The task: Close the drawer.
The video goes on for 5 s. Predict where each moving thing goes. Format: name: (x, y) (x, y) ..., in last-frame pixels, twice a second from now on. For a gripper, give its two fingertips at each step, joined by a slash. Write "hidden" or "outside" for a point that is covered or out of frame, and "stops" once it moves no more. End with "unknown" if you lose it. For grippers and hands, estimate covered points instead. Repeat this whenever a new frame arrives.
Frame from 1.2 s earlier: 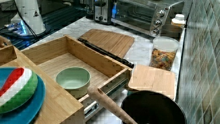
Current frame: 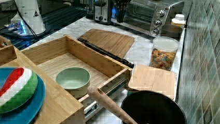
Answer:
wooden drawer with black handle: (74, 71) (74, 71) (74, 71) (74, 71) (74, 71) (72, 71) (66, 75) (53, 83) (37, 93) (23, 101) (23, 101)
light green bowl: (73, 82) (73, 82) (73, 82) (73, 82) (73, 82) (71, 83) (64, 87) hidden hidden hidden hidden
black robot gripper: (119, 22)/(121, 23) (118, 32)/(121, 32) (118, 42)/(120, 42) (116, 50)/(118, 51) (113, 58)/(115, 59) (113, 59)/(115, 60) (106, 62)/(108, 63) (94, 68)/(97, 70) (80, 77)/(82, 79) (68, 84)/(71, 86) (68, 84)/(71, 86)

